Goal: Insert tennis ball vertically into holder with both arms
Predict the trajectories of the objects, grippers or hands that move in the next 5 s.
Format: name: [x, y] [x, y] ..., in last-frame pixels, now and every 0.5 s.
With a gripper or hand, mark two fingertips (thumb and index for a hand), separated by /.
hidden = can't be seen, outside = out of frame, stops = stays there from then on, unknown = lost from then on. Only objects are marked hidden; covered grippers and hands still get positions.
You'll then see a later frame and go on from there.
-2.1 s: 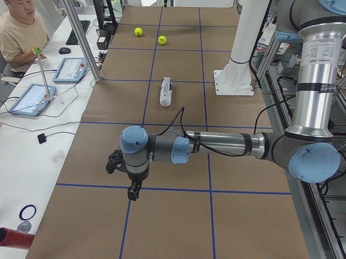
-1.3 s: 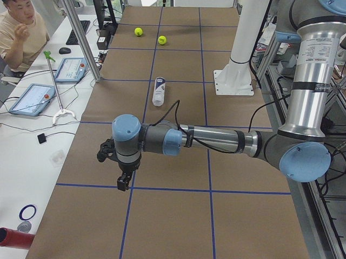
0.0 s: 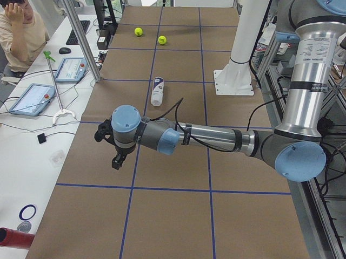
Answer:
human hand on the left: [11, 8]/[15, 4] [22, 29]/[26, 29] [33, 51]/[36, 54] [36, 57]/[38, 60] stops
robot's left gripper: [117, 161]/[129, 144] [104, 117]/[119, 107] [110, 76]/[126, 72] [128, 68]/[143, 68] [145, 70]/[158, 72] [151, 74]/[163, 76] [153, 77]/[166, 80] [154, 80]/[166, 82] [154, 83]/[165, 84] stops

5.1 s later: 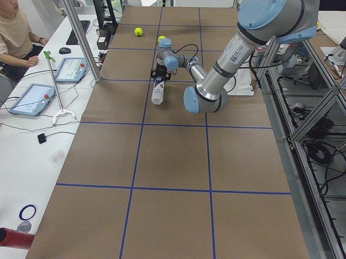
clear tennis ball can: [158, 90] [159, 77] [161, 64] [161, 54] [158, 56] [155, 58] [157, 61] [159, 64] [161, 67] stops
human hand on the left: [36, 57]/[38, 59] [34, 61]/[36, 63] [31, 64]/[34, 67] [30, 66]/[33, 68] [34, 58]/[36, 60] [37, 51]/[40, 53] [46, 51]/[50, 50] [55, 52]/[60, 47] [64, 51]/[69, 43] [70, 42]/[76, 36] [77, 34]/[82, 30]
human hand on the right: [48, 40]/[49, 42] [47, 40]/[49, 42] [47, 41]/[48, 43] [46, 42]/[47, 44] [43, 45]/[45, 47] [41, 47]/[42, 51] [42, 46]/[43, 49] [42, 44]/[45, 46] stops
robot's left gripper: [155, 82]/[164, 84] [152, 65]/[162, 67] [154, 45]/[164, 45] [154, 34]/[164, 32] [147, 40]/[157, 37] [148, 49]/[158, 46] [150, 56]/[160, 52] [152, 58]/[163, 54] [152, 60]/[164, 56] [155, 60]/[167, 56] [156, 60]/[168, 56]

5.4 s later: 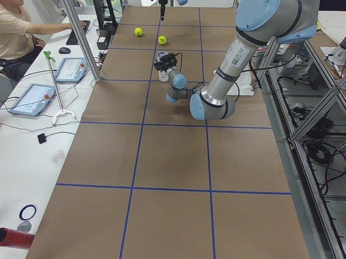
yellow tennis ball: [162, 40] [162, 40] [162, 40] [162, 40] [162, 40] [160, 38] [159, 36] [158, 34] [160, 41] [162, 48] [163, 69]
human hand on the left: [82, 28]/[87, 24] [62, 40]/[66, 38] [42, 52]/[45, 52] [29, 55]/[31, 56] [18, 55]/[21, 57] [20, 55]/[23, 57] [23, 56]/[26, 58] [25, 56]/[28, 58] [28, 60]/[31, 62] [31, 61]/[34, 63] [38, 42]/[42, 45]
robot's right gripper: [163, 20]/[164, 16] [163, 36]/[164, 30] [163, 42]/[163, 35] [163, 44]/[163, 38] [162, 42]/[162, 37] [160, 36]/[161, 33] [158, 34]/[161, 31] [158, 40]/[161, 36] [160, 48]/[163, 44] [162, 51]/[164, 46] [161, 51]/[165, 45]

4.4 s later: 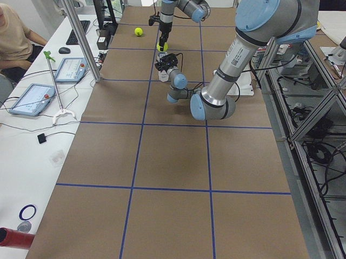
yellow tennis ball: [162, 46] [163, 67] [163, 75] stops
human hand on the left: [30, 63]/[33, 65] [37, 44]/[41, 47] [53, 46]/[58, 46] [64, 54]/[70, 51] stops
robot's right gripper: [162, 51]/[164, 46] [161, 51]/[165, 45] [160, 49]/[163, 43] [151, 38]/[153, 31] [139, 29]/[139, 23] [136, 28]/[135, 22] [138, 33]/[136, 26] [140, 36]/[138, 29] [140, 36]/[139, 30] [135, 34]/[135, 30] [137, 31]/[137, 28]

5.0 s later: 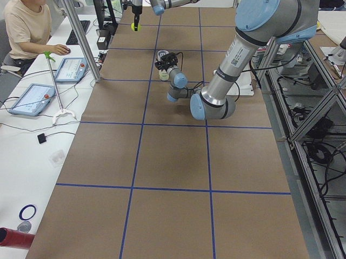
yellow tennis ball: [136, 26] [147, 33] [157, 39] [163, 50] [164, 65] [164, 68] [164, 68] hidden hidden hidden [164, 68]
robot's left gripper: [157, 59]/[169, 55] [157, 60]/[169, 55] [157, 60]/[169, 55] [157, 60]/[169, 55] [157, 60]/[169, 55] [157, 59]/[169, 55] [157, 57]/[169, 53] [158, 50]/[169, 46] [149, 52]/[162, 48] [133, 65]/[146, 61] [113, 87]/[126, 80]
robot's right gripper: [137, 31]/[137, 28] [149, 34]/[151, 30] [160, 44]/[163, 40] [163, 48]/[165, 44] [163, 48]/[166, 43] [162, 48]/[165, 42] [155, 38]/[157, 32] [150, 26]/[150, 20] [149, 16]/[148, 10] [157, 8]/[155, 2] [164, 3]/outside

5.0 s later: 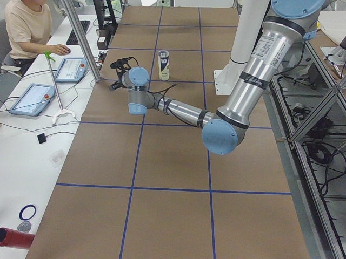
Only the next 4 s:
robot's left gripper: [113, 87]/[126, 81] [93, 116]/[109, 107] [96, 160]/[116, 151] [124, 183]/[141, 171] [134, 184]/[146, 167] [148, 191]/[151, 170] [150, 188]/[149, 167] [148, 192]/[148, 171] [146, 193]/[147, 171]

